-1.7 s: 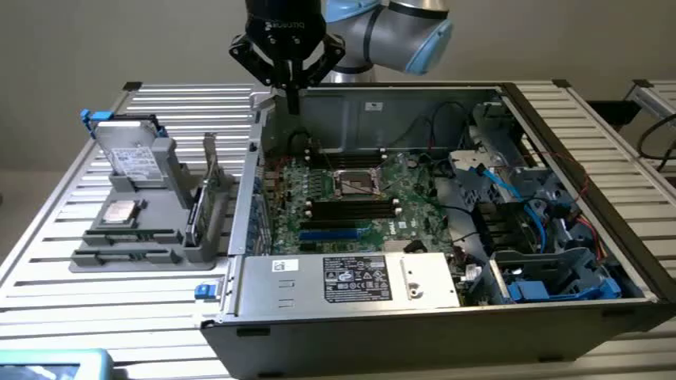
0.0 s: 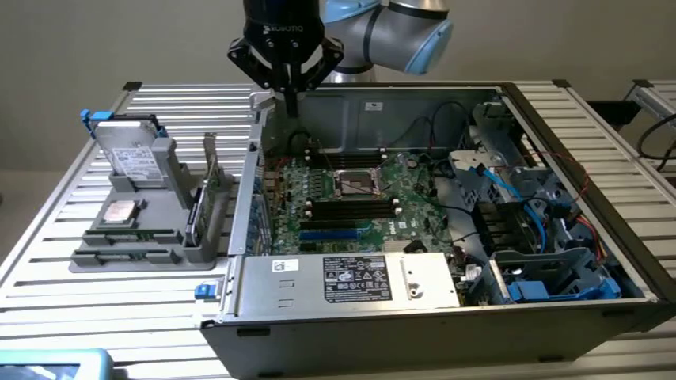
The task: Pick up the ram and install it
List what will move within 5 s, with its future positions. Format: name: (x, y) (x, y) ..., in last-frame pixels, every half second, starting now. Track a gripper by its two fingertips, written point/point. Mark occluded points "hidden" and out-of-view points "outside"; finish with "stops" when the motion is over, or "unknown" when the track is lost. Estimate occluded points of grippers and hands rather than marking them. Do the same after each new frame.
gripper: (292, 113)/(291, 113) (283, 117)/(283, 117) (270, 119)/(270, 119) (256, 121)/(255, 121) (240, 122)/(240, 122) (223, 125)/(223, 125) (207, 129)/(206, 129) (194, 134)/(193, 134) (183, 140)/(183, 140) (170, 146)/(169, 146) (157, 154)/(156, 154)

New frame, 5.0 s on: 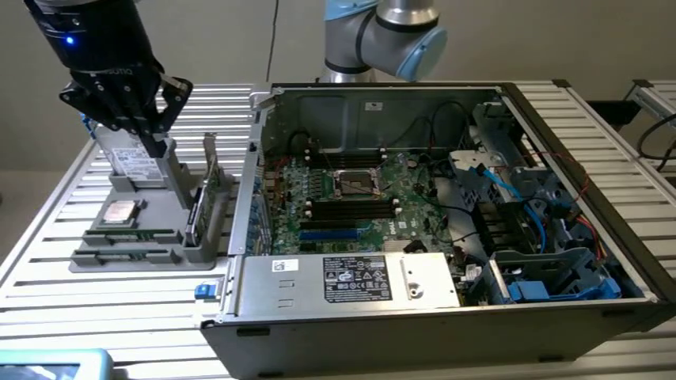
gripper: (157, 154)/(156, 154) (140, 158)/(139, 158) (120, 160)/(120, 160) (107, 162)/(106, 162) (103, 165)/(102, 165) (105, 170)/(104, 170) (107, 175)/(107, 175) (110, 180)/(110, 180) (113, 182)/(112, 182) stops

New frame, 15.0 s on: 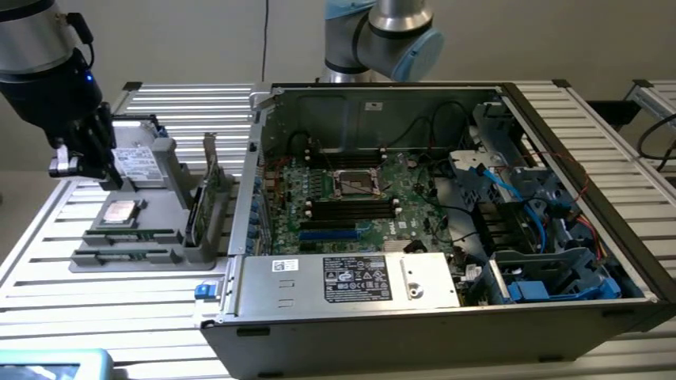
gripper: (113, 187)/(113, 187) (113, 187)/(113, 188) (114, 186)/(113, 189) (115, 182)/(112, 194) (117, 186)/(113, 198) (119, 191)/(115, 203) (117, 201)/(113, 213) (116, 208)/(112, 221) (117, 215)/(112, 228) (118, 221)/(114, 234) (120, 225)/(116, 238)

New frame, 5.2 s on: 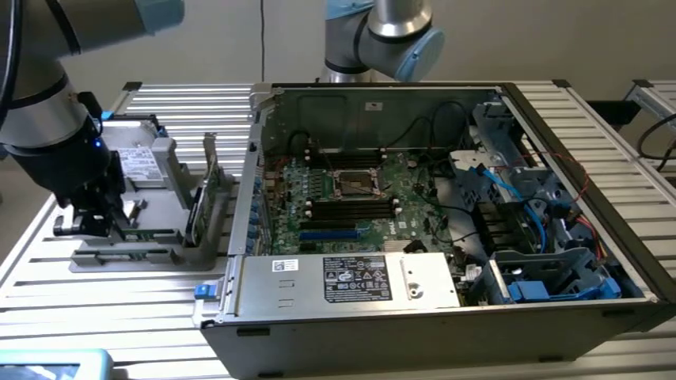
gripper: (121, 227)/(117, 240) (124, 231)/(119, 244) (126, 234)/(122, 246) (128, 237)/(124, 250) (130, 241)/(126, 253) (131, 242)/(127, 254) (133, 244)/(128, 256) stops

